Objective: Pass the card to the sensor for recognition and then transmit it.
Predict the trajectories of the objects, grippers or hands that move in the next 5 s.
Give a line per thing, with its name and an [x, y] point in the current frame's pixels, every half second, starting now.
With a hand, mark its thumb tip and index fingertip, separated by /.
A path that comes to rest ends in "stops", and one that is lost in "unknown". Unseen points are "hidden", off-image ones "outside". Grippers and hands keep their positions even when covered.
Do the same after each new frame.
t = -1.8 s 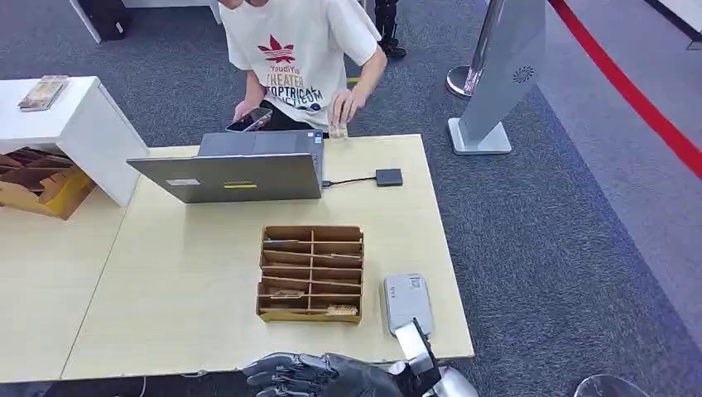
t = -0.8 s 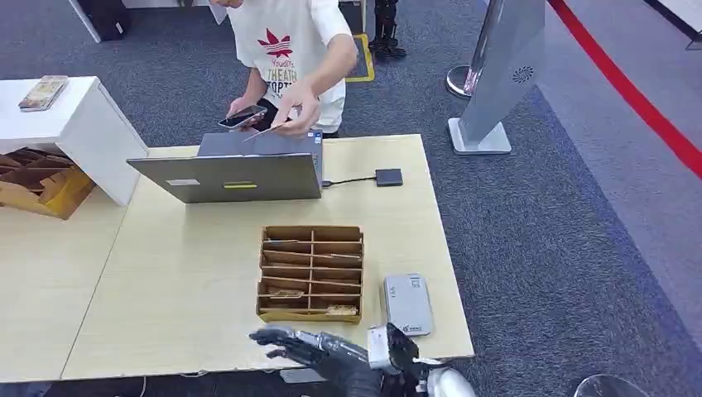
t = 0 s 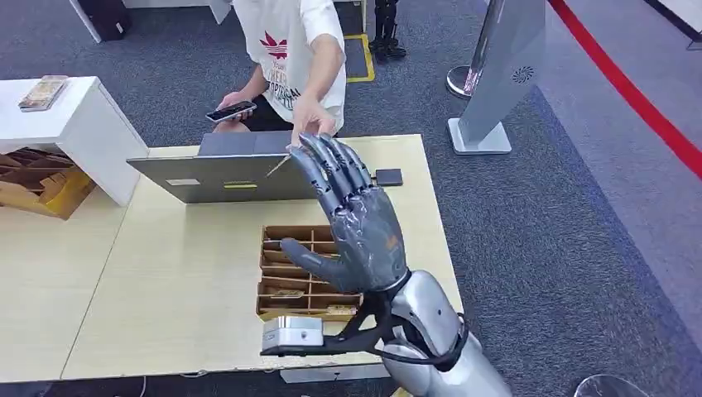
yellow printed card: [281, 163] [294, 162] [295, 163] hidden hidden hidden [315, 269] [376, 288] [382, 286] [387, 282] [397, 280]
black smartphone: [231, 111] [234, 114] [235, 115] [235, 115] [239, 116] [245, 116] [248, 116] [250, 117] stops
five-fingered robot hand: [282, 243]/[288, 148] [295, 194]/[265, 118] [292, 175]/[256, 125] [295, 177]/[279, 157] [299, 198]/[294, 182] [304, 225]/[305, 205] [327, 251]/[332, 230] [386, 279]/[393, 261] [389, 280]/[398, 261] [391, 276]/[401, 258] [399, 275]/[408, 259]
human hand on the left: [218, 109]/[231, 118] [220, 112]/[234, 122] [220, 113]/[235, 123] [220, 113]/[235, 123] [227, 111]/[239, 123] [235, 110]/[244, 124] [239, 107]/[247, 124] [239, 112]/[250, 124] stops
human hand on the right: [295, 148]/[304, 150] [304, 144]/[313, 147] [309, 140]/[319, 146] [316, 144]/[327, 150] [304, 139]/[312, 147] [288, 132]/[293, 141] [278, 129]/[281, 139] [286, 132]/[290, 143] stops

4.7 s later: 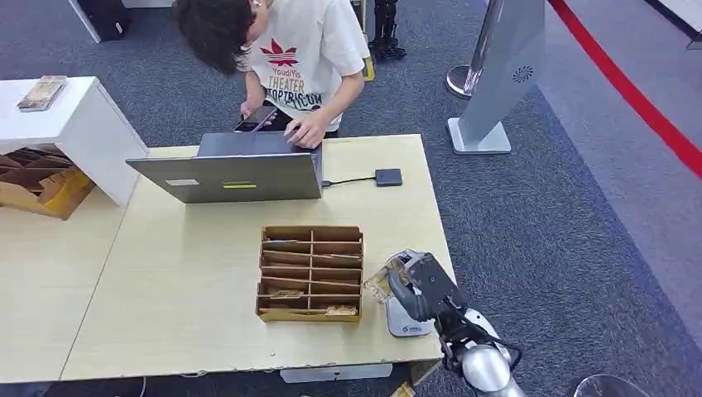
yellow printed card: [389, 280] [402, 280] [407, 291] [408, 301] [409, 302] [409, 301] stops
five-fingered robot hand: [392, 274]/[403, 257] [404, 275]/[412, 260] [409, 284]/[418, 271] [410, 291]/[421, 279] [411, 292]/[421, 280] [410, 292]/[420, 279] [409, 291]/[419, 278] stops

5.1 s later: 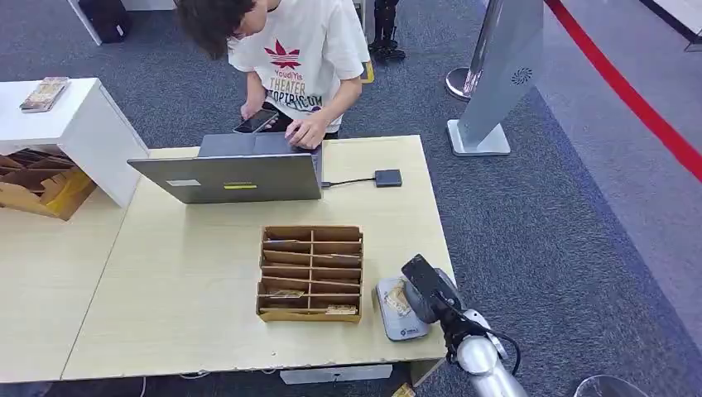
yellow printed card: [406, 297] [407, 272] [408, 247] [401, 220] [359, 186] [318, 152] [293, 136] [305, 145] [354, 145] [341, 164] [342, 172]
five-fingered robot hand: [406, 286]/[417, 274] [411, 263]/[419, 250] [415, 239]/[422, 226] [409, 214]/[413, 201] [362, 184]/[364, 167] [314, 154]/[314, 133] [285, 148]/[280, 111] [269, 181]/[262, 113] [214, 229]/[232, 144] [245, 282]/[261, 175] [276, 289]/[283, 205]
human hand on the right: [287, 135]/[291, 144] [287, 135]/[291, 144] [287, 135]/[291, 144] [287, 134]/[291, 143] [287, 128]/[293, 137] [287, 123]/[294, 132] [285, 127]/[294, 135] [295, 143]/[305, 148] [347, 148]/[355, 152] [334, 158]/[343, 166] [332, 163]/[340, 173]

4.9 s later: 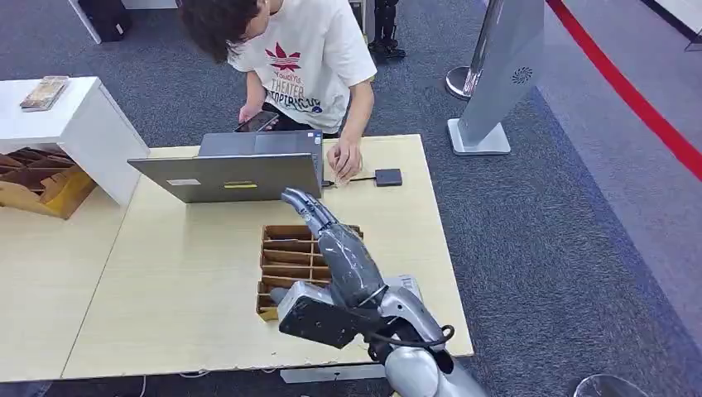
five-fingered robot hand: [271, 294]/[282, 194] [294, 269]/[286, 247] [306, 274]/[299, 244] [318, 271]/[313, 243] [330, 265]/[328, 242] [341, 261]/[339, 241] [347, 262]/[345, 240] [347, 265]/[345, 230] [344, 266]/[342, 231] [340, 267]/[337, 233] [339, 265]/[337, 237]
human hand on the right: [332, 163]/[340, 173] [331, 160]/[338, 170] [330, 160]/[337, 170] [329, 158]/[336, 169] [329, 155]/[336, 168] [329, 154]/[336, 168] [330, 156]/[338, 169] [330, 157]/[338, 169] [331, 157]/[338, 169] [333, 150]/[340, 163] [335, 148]/[344, 160]

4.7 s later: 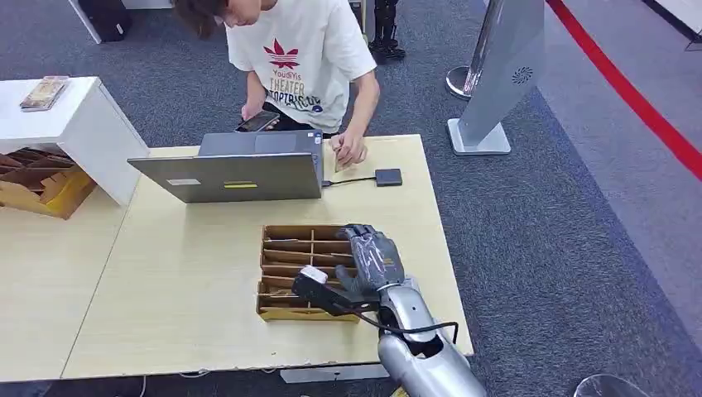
yellow printed card: [339, 260] [340, 259] [341, 258] [342, 220] [359, 191] [334, 148] [318, 113] [333, 118] [343, 137] [344, 140] [344, 143]
five-fingered robot hand: [339, 268]/[336, 234] [339, 263]/[337, 240] [340, 259]/[339, 246] [352, 218]/[350, 203] [377, 188]/[378, 172] [338, 149]/[340, 130] [313, 117]/[314, 97] [299, 145]/[300, 113] [237, 211]/[246, 157] [242, 261]/[244, 215] [246, 312]/[242, 274]
human hand on the right: [333, 147]/[341, 160] [336, 149]/[345, 161] [338, 150]/[350, 161] [341, 155]/[353, 169] [341, 157]/[350, 170] [332, 128]/[341, 136] [327, 105]/[336, 110] [337, 115]/[344, 122] [341, 134]/[344, 145] stops

